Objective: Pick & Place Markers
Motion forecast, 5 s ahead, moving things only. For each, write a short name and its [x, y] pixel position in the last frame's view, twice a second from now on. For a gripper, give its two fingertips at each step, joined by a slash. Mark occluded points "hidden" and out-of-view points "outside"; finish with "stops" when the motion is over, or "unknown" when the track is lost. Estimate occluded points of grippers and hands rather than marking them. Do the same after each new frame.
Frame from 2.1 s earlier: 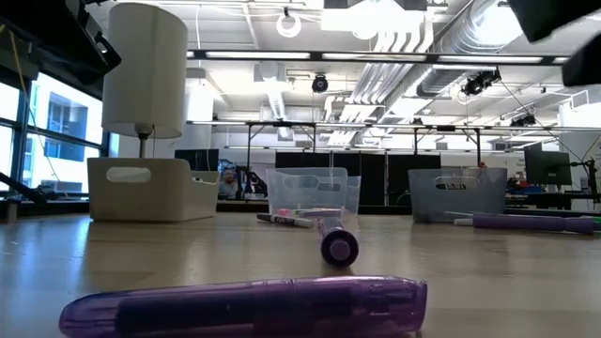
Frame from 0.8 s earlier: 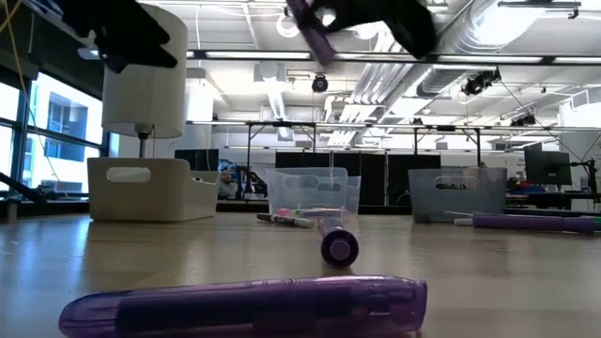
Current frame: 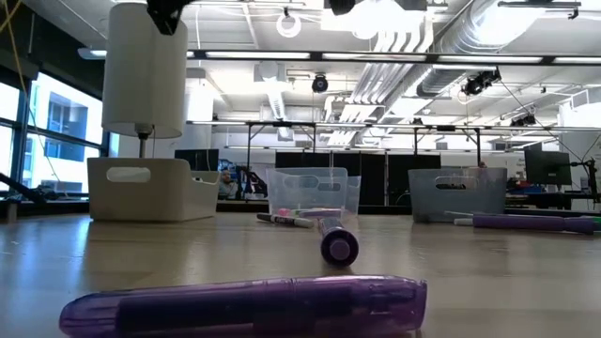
pink-purple highlighter: hidden hidden hidden [195, 204] [192, 214] [190, 216] [190, 216] [190, 216] [190, 216] [201, 216] [220, 216]
robot's left gripper: outside outside outside [199, 61]/[201, 56] [175, 93]/[175, 93] [192, 109]/[192, 109] [149, 140]/[149, 140] [136, 184]/[150, 180] [127, 227]/[147, 224] [167, 215]/[182, 213] [218, 227]/[233, 223]
robot's right gripper: outside outside outside outside outside [399, 140]/[400, 142] [448, 141]/[448, 142] [465, 133]/[465, 133] [464, 130]/[464, 130] [464, 125]/[464, 125] [466, 123]/[466, 123]

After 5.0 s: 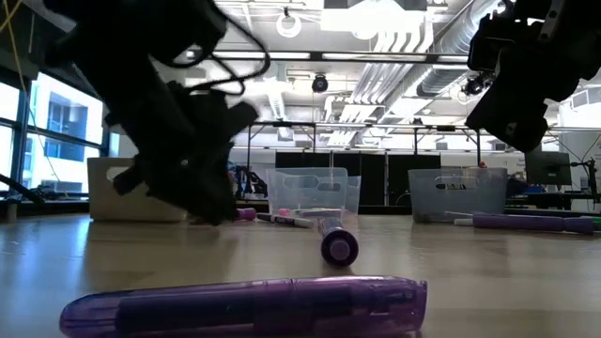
pink-purple highlighter: [222, 216] [219, 215] [216, 215] [214, 215] [214, 215] [214, 215] [216, 215] [225, 215] [234, 216] [246, 216] [261, 216]
robot's left gripper: [221, 225]/[236, 221] [285, 133]/[300, 126] [259, 174]/[268, 173] [243, 182]/[249, 186] [232, 192]/[232, 198] [227, 201]/[228, 207] [219, 205]/[219, 211] [219, 220]/[218, 228] [239, 219]/[242, 226] [266, 186]/[273, 188] [259, 167]/[266, 168]
robot's right gripper: [466, 123]/[466, 123] [466, 123]/[466, 123] [473, 122]/[473, 122] [471, 120]/[471, 120] [468, 115]/[468, 115] [468, 115]/[468, 115] [468, 115]/[468, 115] [469, 115]/[469, 115] [470, 115]/[470, 115] [469, 101]/[469, 101] [469, 101]/[469, 101]

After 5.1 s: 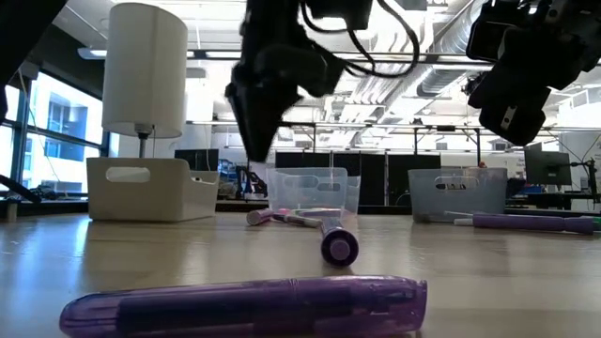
pink-purple highlighter: [263, 216] [262, 216] [259, 216] [258, 216] [256, 216] [256, 215] [260, 209] [264, 204] [239, 160] hidden hidden
black dry-erase marker: [298, 221] [302, 221] [302, 221] [302, 221] [302, 221] [303, 221] [308, 221] [313, 221] stops
robot's left gripper: [254, 163]/[260, 164] [225, 157]/[231, 161] [247, 142]/[262, 137] [256, 187]/[271, 185] [245, 203]/[260, 203] [240, 227]/[255, 228] [244, 228]/[253, 228] [252, 214]/[261, 215] [229, 164]/[235, 165] [169, 160]/[178, 161] [173, 153]/[188, 153]
robot's right gripper: [469, 101]/[468, 101] [465, 102]/[465, 103] [459, 101]/[459, 102] [461, 106]/[461, 106] [461, 105]/[461, 106] [461, 106]/[461, 106] [461, 106]/[461, 106] [461, 106]/[461, 106] [461, 106]/[461, 106] [453, 104]/[453, 104] [437, 91]/[437, 91]

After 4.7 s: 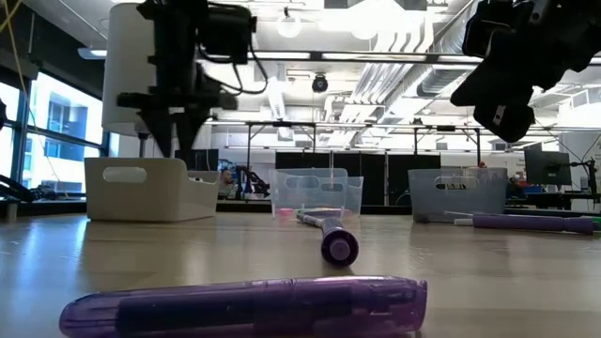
robot's left gripper: [166, 162]/[182, 163] [202, 121]/[208, 117] [181, 81]/[180, 80] [145, 0]/outside [144, 11]/[144, 11] [147, 14]/[147, 14] [148, 14]/[148, 14] [193, 65]/[189, 39] outside outside outside
robot's right gripper: [449, 99]/[449, 99] [422, 57]/[422, 57] [374, 10]/[374, 10] [514, 121]/[515, 121] [556, 184]/[564, 178] [554, 231]/[560, 224] [557, 238]/[558, 236] [420, 126]/[422, 131] outside outside outside

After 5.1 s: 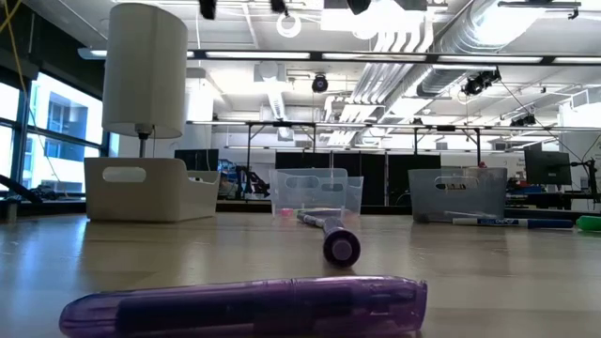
purple highlighter: [340, 242] [340, 242] [339, 242] [339, 242] [339, 242] [339, 242] [325, 241] [287, 240] [262, 174] [266, 75] hidden
robot's left gripper: outside [185, 84]/[190, 81] [151, 152]/[163, 146] [182, 114]/[192, 104] [260, 35]/[270, 22] [311, 119]/[333, 109] [330, 213]/[354, 207] [295, 276]/[320, 276] [266, 221]/[278, 220] [260, 79]/[264, 75] [201, 141]/[204, 140]
robot's right gripper: outside outside/[296, 17] outside/[296, 15] [355, 77]/[357, 81] [458, 106]/[458, 108] [521, 91]/[521, 92] [536, 91]/[536, 91] [538, 89]/[537, 89] [531, 87]/[531, 87] [472, 67]/[472, 67] [447, 75]/[447, 75]

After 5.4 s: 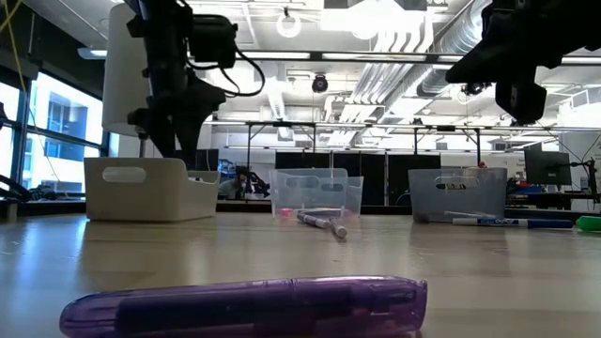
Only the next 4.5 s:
green highlighter: [593, 223] [593, 223] [593, 223] [593, 223] [593, 223] [593, 223] [597, 223] [595, 225] [577, 177] hidden
robot's left gripper: [174, 166]/[191, 162] [221, 122]/[245, 106] [232, 88]/[233, 86] [200, 59]/[200, 59] [192, 36]/[192, 36] [193, 35]/[193, 34] [196, 34]/[196, 34] [196, 34]/[196, 33] [198, 37]/[198, 34] [251, 30]/outside
robot's right gripper: [445, 77]/[445, 77] [450, 75]/[450, 76] [438, 56]/[438, 56] [570, 132]/[570, 132] outside [578, 205]/[585, 196] outside outside [566, 183]/[570, 184] outside

